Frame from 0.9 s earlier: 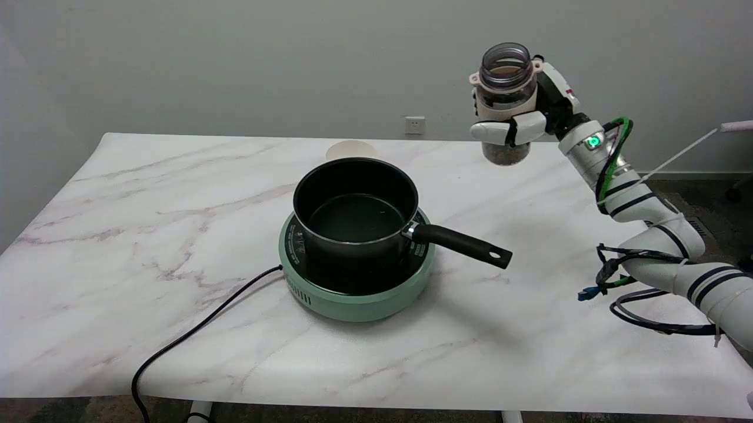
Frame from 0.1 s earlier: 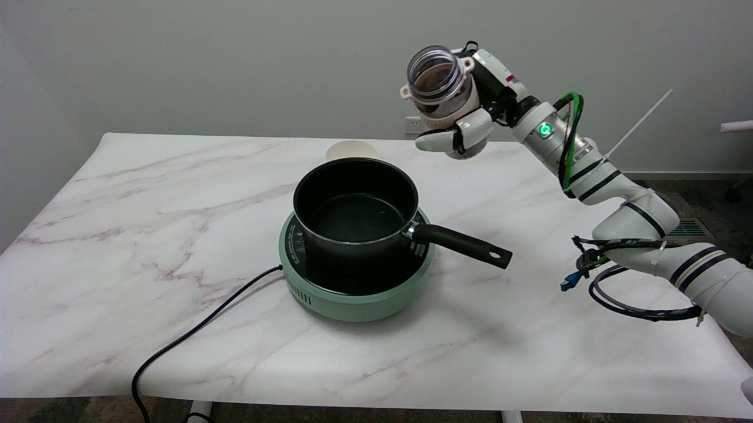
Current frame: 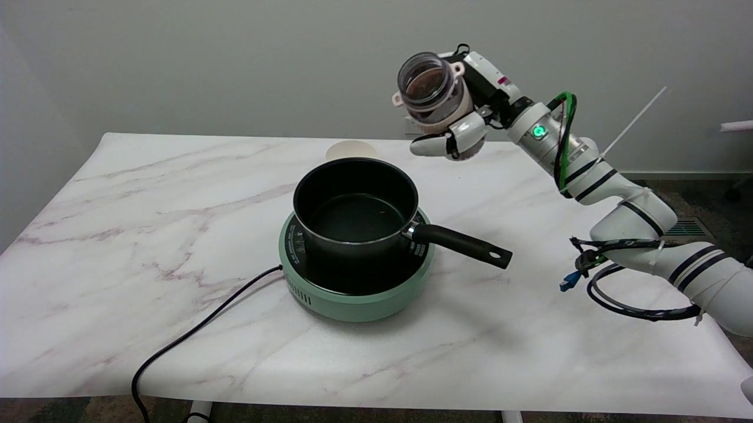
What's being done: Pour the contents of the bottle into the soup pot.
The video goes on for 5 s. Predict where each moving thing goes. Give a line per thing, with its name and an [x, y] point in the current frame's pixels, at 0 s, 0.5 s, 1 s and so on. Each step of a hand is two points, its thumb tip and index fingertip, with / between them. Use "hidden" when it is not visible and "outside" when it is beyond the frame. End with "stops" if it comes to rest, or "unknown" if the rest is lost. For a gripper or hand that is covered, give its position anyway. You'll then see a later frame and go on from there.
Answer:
clear bottle with pink sleeve: [441, 105] [415, 127] [412, 140] [413, 135] [415, 132] [418, 128] [422, 122] [424, 122] [427, 121] [430, 115] [427, 111]
small brown beans: [461, 141] [451, 143] [444, 145] [439, 136] [429, 135] [412, 142] [396, 152] [393, 156] [393, 157] [396, 152] [394, 148]
white five-fingered robot hand: [411, 148]/[415, 105] [394, 174]/[382, 108] [397, 186]/[379, 119] [402, 181]/[381, 118] [405, 177]/[379, 117] [409, 174]/[375, 116] [413, 168]/[372, 114] [417, 166]/[375, 116] [421, 164]/[379, 117] [424, 159]/[381, 113] [423, 155]/[378, 110]

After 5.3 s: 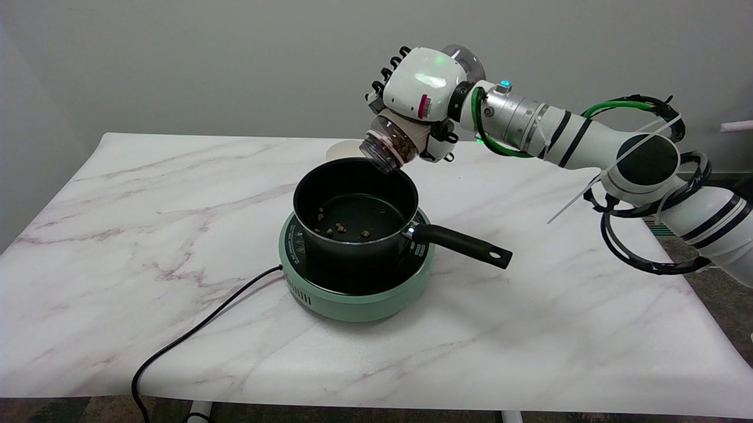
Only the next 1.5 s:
clear bottle with pink sleeve: [422, 109] [422, 102] [422, 95] [421, 88]
small brown beans: [389, 147] [381, 163] [373, 179] [365, 195]
white five-fingered robot hand: [418, 154]/[371, 108] [418, 148]/[368, 103] [419, 142]/[366, 99] [420, 136]/[364, 94]

